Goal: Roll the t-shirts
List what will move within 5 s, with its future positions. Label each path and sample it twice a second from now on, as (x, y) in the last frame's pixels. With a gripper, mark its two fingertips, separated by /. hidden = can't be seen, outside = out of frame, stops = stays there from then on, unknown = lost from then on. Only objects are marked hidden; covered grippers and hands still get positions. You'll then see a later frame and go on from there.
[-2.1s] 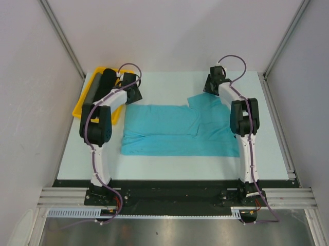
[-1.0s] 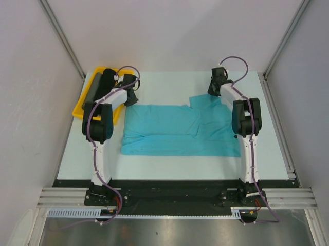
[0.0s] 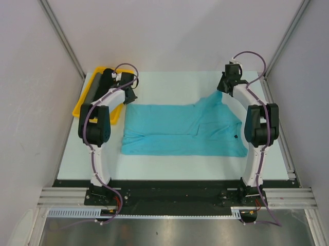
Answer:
turquoise t-shirt: (185, 129) (185, 129) (185, 129) (185, 129) (185, 131) (185, 136) stops
robot's left gripper: (130, 101)/(130, 101) (127, 100)/(132, 97) (128, 105)/(132, 104) (129, 105)/(129, 105) (125, 112)/(125, 112) (127, 129)/(127, 129) (128, 128)/(128, 128) (128, 127)/(128, 127) (123, 132)/(132, 127) (130, 128)/(139, 124) (132, 129)/(141, 124)
robot's right gripper: (221, 88)/(221, 88) (222, 90)/(223, 90) (223, 90)/(223, 90) (225, 91)/(225, 91) (229, 105)/(230, 105) (229, 124)/(229, 124) (231, 126)/(231, 126) (234, 126)/(234, 126) (224, 130)/(232, 135) (207, 126)/(216, 127) (207, 128)/(207, 128)

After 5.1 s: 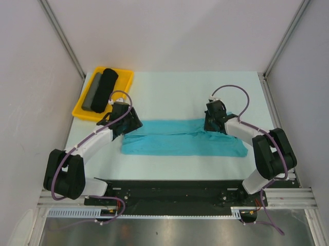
robot's left gripper: (132, 129)/(141, 124) (145, 132)/(155, 129) (179, 133)/(189, 134) (196, 137)/(206, 139) (198, 139)/(204, 139) (201, 140)/(201, 140) (200, 141)/(200, 141) (200, 141)/(200, 141) (203, 131)/(207, 132) (204, 141)/(208, 142) (161, 123)/(173, 122)
robot's right gripper: (206, 128)/(206, 128) (203, 136)/(213, 136) (223, 131)/(230, 133) (226, 135)/(232, 137) (230, 137)/(230, 137) (227, 142)/(233, 145) (230, 134)/(235, 138) (229, 135)/(229, 135) (227, 144)/(227, 144) (227, 139)/(233, 143) (239, 128)/(248, 138)

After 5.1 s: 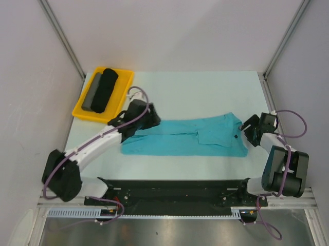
turquoise t-shirt: (186, 137) (186, 137) (186, 136) (192, 130) (198, 123) (200, 122) (201, 122) stops
robot's left gripper: (150, 123)/(161, 120) (121, 146)/(131, 141) (120, 148)/(130, 143) (128, 146)/(137, 141) (135, 144)/(145, 139) (140, 148)/(149, 144) (139, 147)/(148, 142) (141, 136)/(150, 132) (151, 145)/(156, 144) (151, 149)/(156, 148) (155, 146)/(157, 145)
robot's right gripper: (239, 128)/(248, 138) (241, 125)/(243, 128) (238, 120)/(238, 120) (239, 101)/(239, 101) (235, 100)/(244, 106) (246, 121)/(252, 127) (257, 117)/(257, 117) (251, 108)/(257, 114) (194, 126)/(198, 127) (188, 135)/(192, 135) (188, 136)/(191, 136)

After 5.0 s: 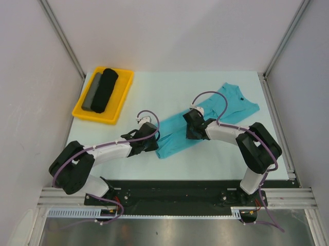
turquoise t-shirt: (203, 121) (203, 121) (203, 121) (203, 121) (203, 121) (203, 121) (203, 121) (203, 121) (203, 121) (199, 122) (196, 124)
robot's left gripper: (155, 146)/(157, 145) (153, 144)/(153, 144) (152, 143)/(153, 142) (150, 138)/(151, 137) (153, 143)/(154, 143) (147, 134)/(148, 133) (141, 134)/(145, 132) (143, 130)/(146, 129) (143, 129)/(146, 128) (144, 129)/(144, 129) (134, 134)/(134, 134)
robot's right gripper: (188, 136)/(191, 136) (189, 136)/(191, 136) (188, 136)/(192, 136) (172, 144)/(175, 144) (162, 153)/(167, 152) (161, 151)/(164, 151) (157, 156)/(159, 155) (158, 160)/(162, 157) (158, 160)/(161, 157) (159, 158)/(159, 158) (154, 165)/(154, 165)

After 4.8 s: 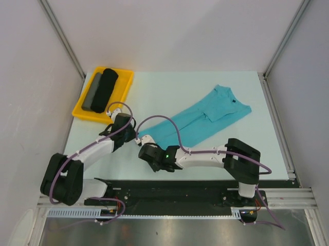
robot's left gripper: (135, 133)/(135, 133) (141, 131)/(141, 131) (152, 124)/(152, 124) (155, 123)/(155, 123) (158, 122)/(158, 122) (152, 120)/(163, 117) (158, 133)/(158, 133) (164, 136)/(164, 136) (165, 131)/(167, 131) (170, 138)/(171, 138) (166, 139)/(168, 139)
robot's right gripper: (154, 164)/(154, 164) (157, 160)/(157, 160) (170, 154)/(170, 154) (175, 152)/(175, 152) (177, 149)/(177, 149) (180, 149)/(182, 148) (175, 143)/(181, 141) (172, 141)/(178, 140) (176, 140)/(181, 139) (174, 145)/(180, 144) (177, 151)/(181, 150)

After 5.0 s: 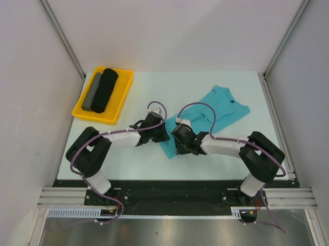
turquoise t-shirt: (200, 121) (200, 121) (200, 121) (200, 121) (200, 121) (200, 121) (198, 122) (193, 124) stops
robot's left gripper: (167, 139)/(169, 138) (158, 136)/(163, 134) (151, 131)/(154, 129) (148, 129)/(153, 127) (147, 132)/(154, 129) (148, 130)/(152, 128) (147, 129)/(147, 129) (139, 133)/(139, 133) (144, 127)/(144, 127) (149, 127)/(149, 127) (149, 126)/(155, 124)
robot's right gripper: (177, 151)/(182, 150) (177, 148)/(183, 147) (169, 149)/(171, 148) (169, 153)/(173, 151) (164, 156)/(169, 154) (165, 161)/(169, 158) (166, 160)/(166, 160) (161, 163)/(161, 163) (163, 160)/(163, 160) (169, 158)/(169, 158) (172, 157)/(172, 157)

